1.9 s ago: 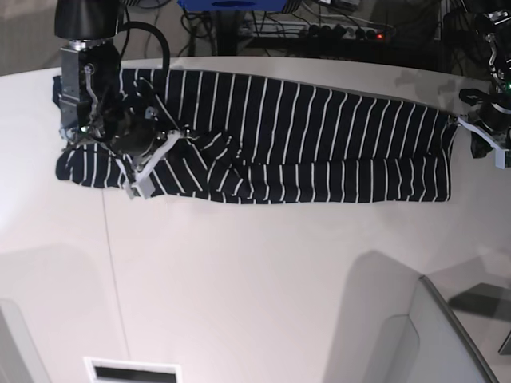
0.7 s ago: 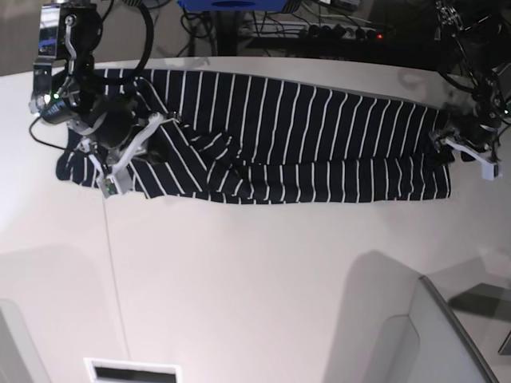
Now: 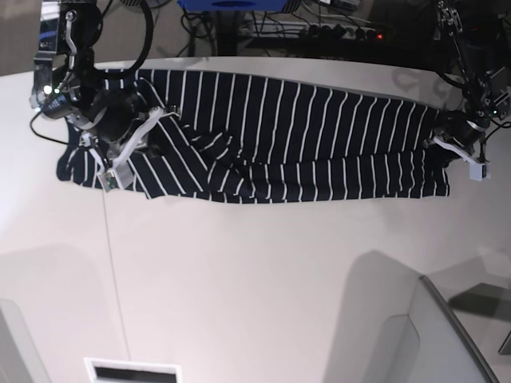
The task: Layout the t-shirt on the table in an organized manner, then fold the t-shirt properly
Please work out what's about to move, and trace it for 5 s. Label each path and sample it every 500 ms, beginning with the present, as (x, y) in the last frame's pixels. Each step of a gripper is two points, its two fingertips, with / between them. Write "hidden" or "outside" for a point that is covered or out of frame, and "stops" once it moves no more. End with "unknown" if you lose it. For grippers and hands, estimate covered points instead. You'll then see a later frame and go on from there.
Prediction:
navy striped t-shirt: (251, 139) (279, 140) (252, 137) (248, 137) (247, 137) (245, 137) stops
robot's left gripper: (432, 159)/(429, 160) (468, 180)/(465, 180) (363, 163)/(359, 162) (318, 161)/(315, 159) (310, 164)/(307, 163) (297, 162)/(293, 160) (284, 161)/(274, 154) (269, 177)/(244, 158) (313, 144)/(313, 144) (267, 119)/(266, 118) (278, 180)/(277, 180)
robot's right gripper: (172, 156)/(171, 156) (171, 145)/(171, 145) (171, 146)/(171, 146) (159, 144)/(159, 144) stops

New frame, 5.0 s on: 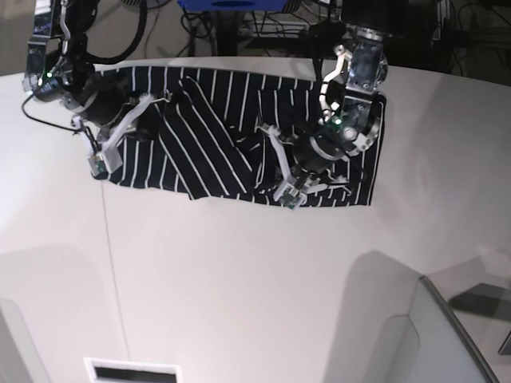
navy striped t-shirt: (242, 137) (240, 137) (239, 138) (238, 138) (237, 138) (236, 139) (227, 142) (212, 147) (220, 151) (233, 149) (241, 149)
robot's left gripper: (278, 180)/(277, 180) (302, 218)/(302, 218) (449, 135)/(449, 135) (400, 148)/(400, 148) (368, 158)/(368, 158) (353, 158)/(352, 158) (357, 158)/(357, 158) (292, 148)/(292, 148) (285, 157)/(285, 156) (286, 158)/(286, 158) (291, 161)/(291, 161)
robot's right gripper: (161, 141)/(160, 141) (155, 139)/(153, 140) (118, 131)/(86, 126) (130, 129)/(105, 126) (155, 135)/(128, 134) (162, 138)/(135, 138) (142, 146)/(139, 146) (117, 163)/(113, 163) (214, 163)/(209, 164) (253, 159)/(249, 159) (270, 159)/(265, 159)

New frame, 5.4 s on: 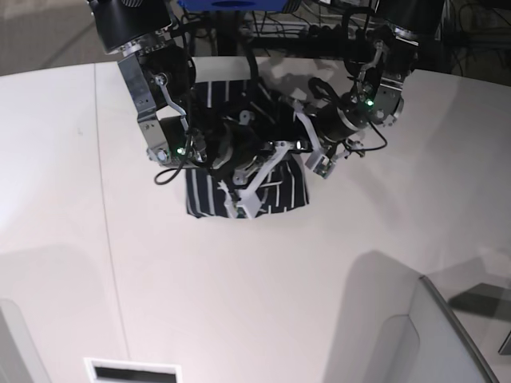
robot's left gripper: (290, 146)/(290, 146) (304, 160)/(304, 160) (415, 132)/(415, 131) (417, 130)/(417, 130) (454, 129)/(454, 128) (472, 105)/(471, 105) (465, 103)/(465, 103) (466, 103)/(465, 103) (466, 108)/(466, 108) (466, 107)/(466, 107) (469, 111)/(468, 111)
robot's right gripper: (289, 158)/(285, 158) (288, 161)/(284, 161) (286, 158)/(282, 158) (309, 159)/(284, 161) (333, 144)/(303, 155) (237, 176)/(236, 176) (263, 174)/(263, 174) (302, 193)/(301, 193) (249, 145)/(248, 145) (289, 121)/(289, 122) (283, 138)/(283, 138)

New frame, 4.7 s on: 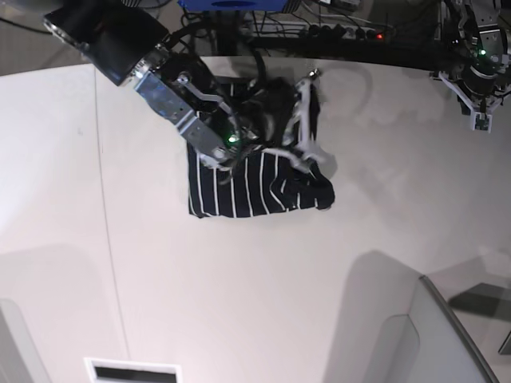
navy striped t-shirt: (254, 148) (256, 148) (259, 148) (259, 148) (259, 148) (259, 148) (259, 148) (259, 148) (259, 148) (257, 148) (266, 146)
robot's left gripper: (467, 110)/(466, 110) (470, 112)/(470, 112) (469, 113)/(469, 113) (470, 114)/(470, 114) (470, 117)/(469, 116) (443, 113)/(443, 113) (398, 164)/(389, 161) (336, 144)/(302, 131) (313, 148)/(282, 141) (285, 147)/(260, 142) (285, 147)/(282, 145)
robot's right gripper: (306, 98)/(305, 99) (275, 127)/(275, 127) (292, 97)/(291, 97) (298, 196)/(298, 196) (294, 198)/(294, 198) (283, 234)/(283, 234) (153, 162)/(153, 162) (150, 126)/(150, 125) (147, 117)/(147, 117) (147, 116)/(146, 116) (131, 117)/(131, 117)

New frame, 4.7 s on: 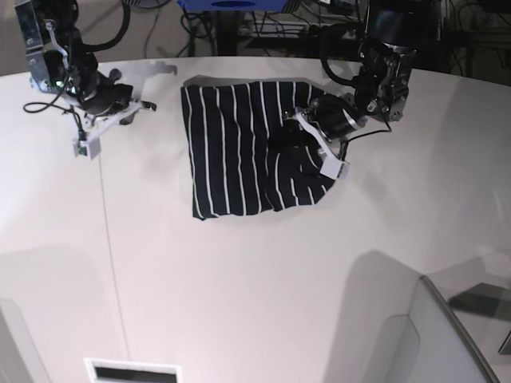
navy striped t-shirt: (259, 147) (272, 145) (280, 148) (245, 156) (228, 151) (231, 153) (236, 157) (237, 160) (237, 161) (237, 161) (236, 157)
robot's left gripper: (277, 142)/(274, 141) (308, 155)/(305, 152) (300, 167)/(299, 163) (256, 175)/(256, 170) (231, 172)/(232, 167) (227, 171)/(228, 166) (236, 201)/(244, 170) (220, 242)/(233, 199) (273, 210)/(273, 210) (279, 136)/(279, 136) (274, 107)/(274, 107)
robot's right gripper: (137, 121)/(136, 121) (131, 117)/(131, 117) (123, 122)/(123, 122) (116, 125)/(115, 125) (97, 131)/(97, 131) (97, 133)/(96, 133) (97, 133)/(96, 133) (97, 133)/(97, 133) (152, 155)/(152, 155) (220, 155)/(220, 155) (209, 129)/(209, 129)

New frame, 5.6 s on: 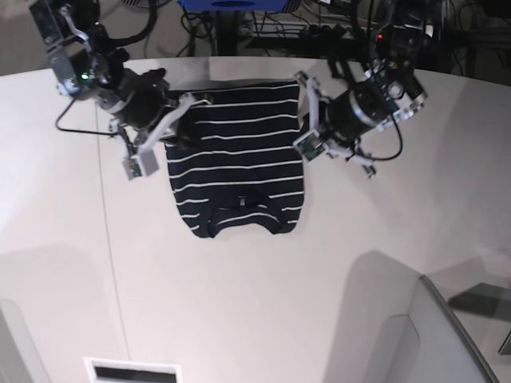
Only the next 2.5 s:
robot's left gripper: (295, 143)/(295, 143) (319, 31)/(319, 31) outside outside outside outside
robot's right gripper: (205, 143)/(205, 143) (141, 38)/(141, 38) outside outside outside outside

